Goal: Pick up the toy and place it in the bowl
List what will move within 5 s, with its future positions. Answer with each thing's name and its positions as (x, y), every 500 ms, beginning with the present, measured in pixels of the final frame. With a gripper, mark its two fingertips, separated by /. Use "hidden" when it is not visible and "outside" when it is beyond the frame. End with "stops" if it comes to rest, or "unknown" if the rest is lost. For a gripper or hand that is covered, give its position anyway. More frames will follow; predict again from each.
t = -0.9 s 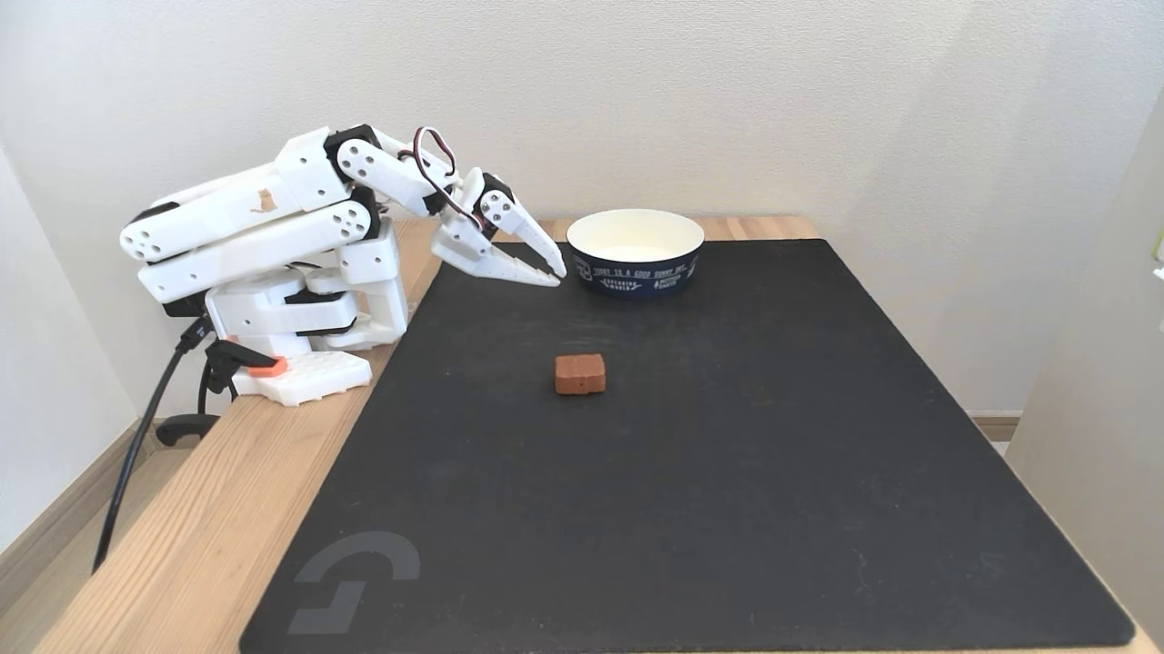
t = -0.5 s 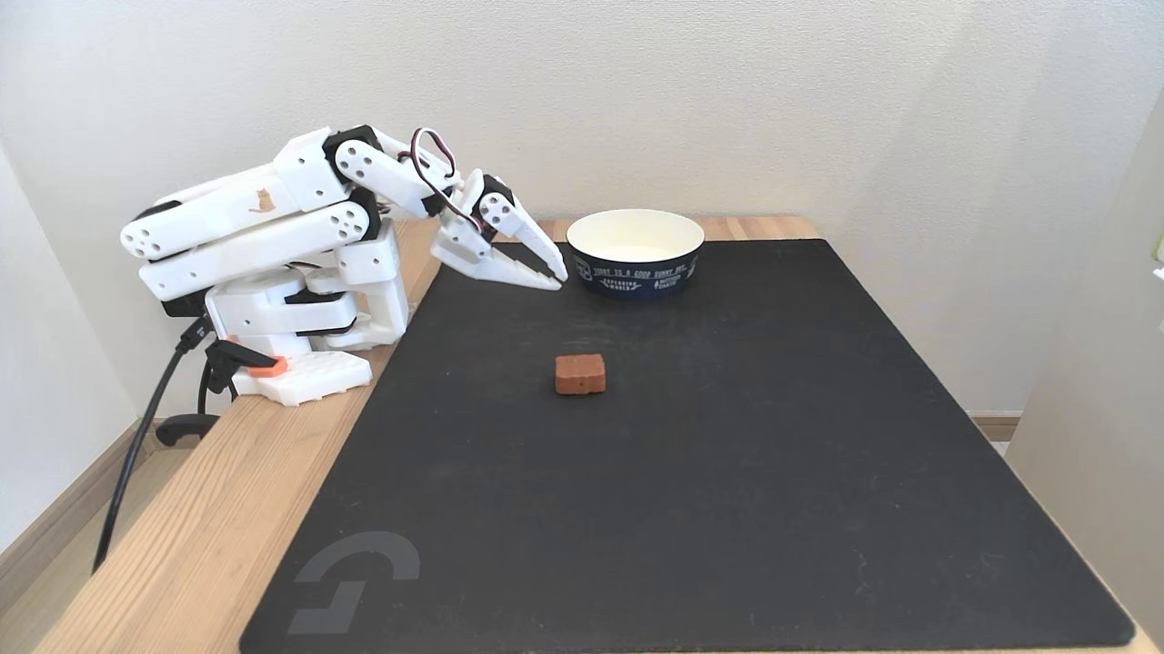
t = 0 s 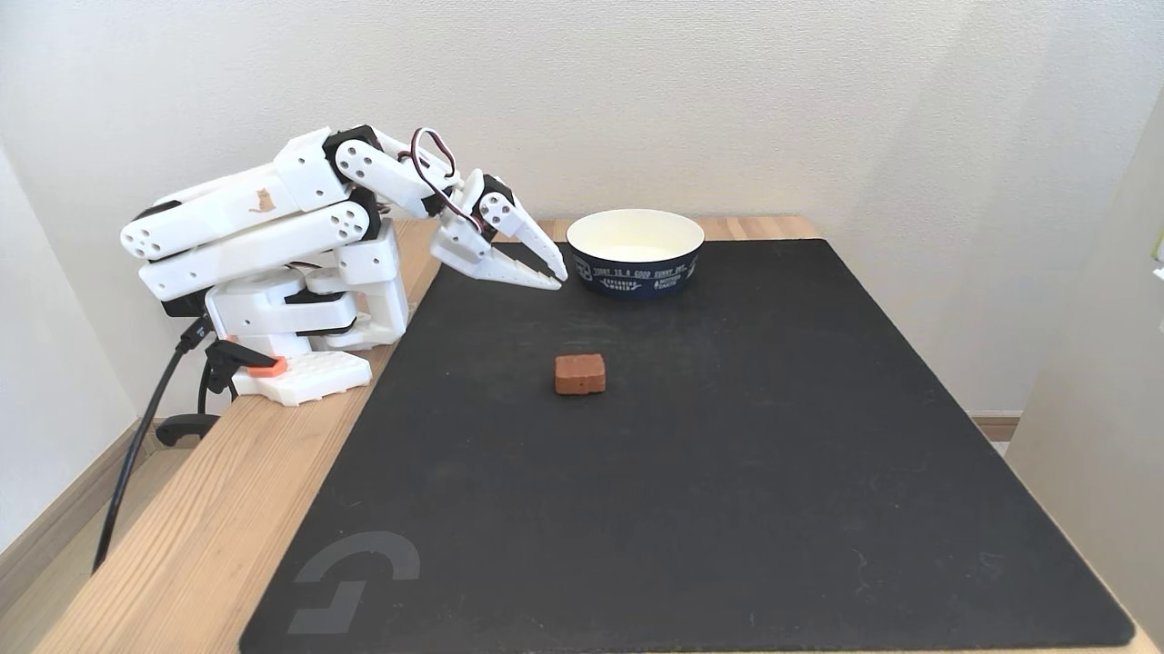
brown toy block: (580, 374) (580, 374) (580, 374) (580, 374) (580, 374) (580, 374) (580, 374) (586, 367) (610, 308) (648, 214) (641, 237)
white robot gripper: (560, 287)/(566, 278) (560, 287)/(578, 265) (560, 283)/(616, 224) (546, 326)/(627, 266) (530, 389)/(626, 350) (543, 400)/(643, 368) (547, 386)/(647, 363) (559, 375)/(617, 369) (586, 319)/(639, 305) (629, 234)/(664, 202) (618, 260)/(638, 242)

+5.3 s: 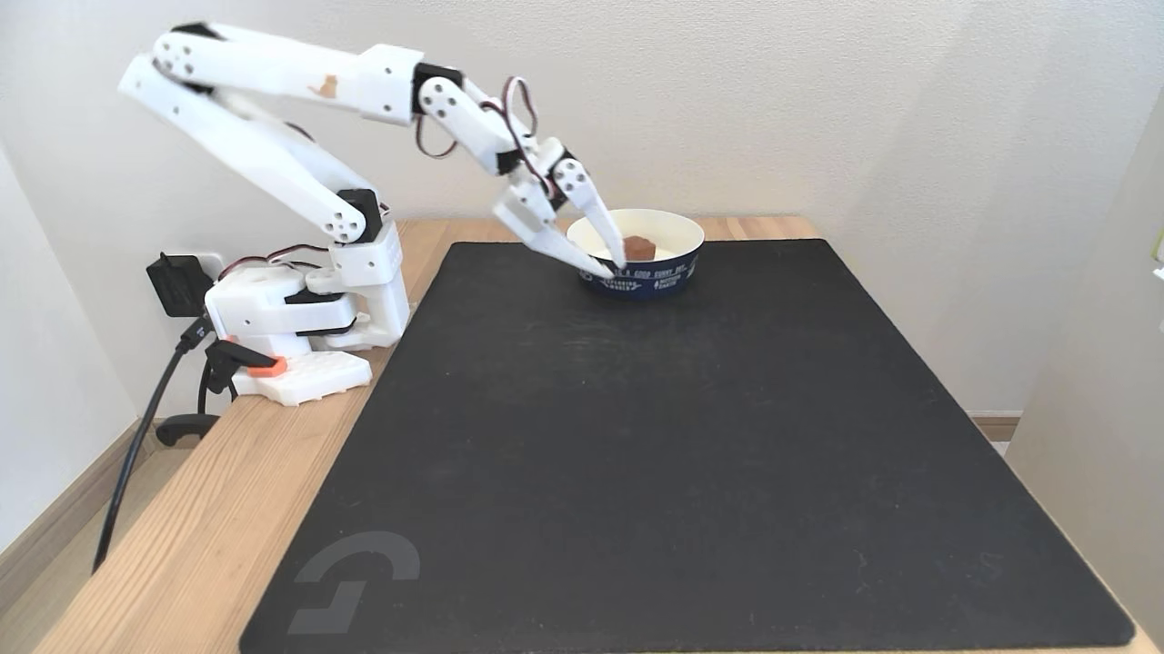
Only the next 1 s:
white robot gripper: (611, 276)/(622, 265) (582, 281)/(589, 271) (564, 283)/(569, 274)

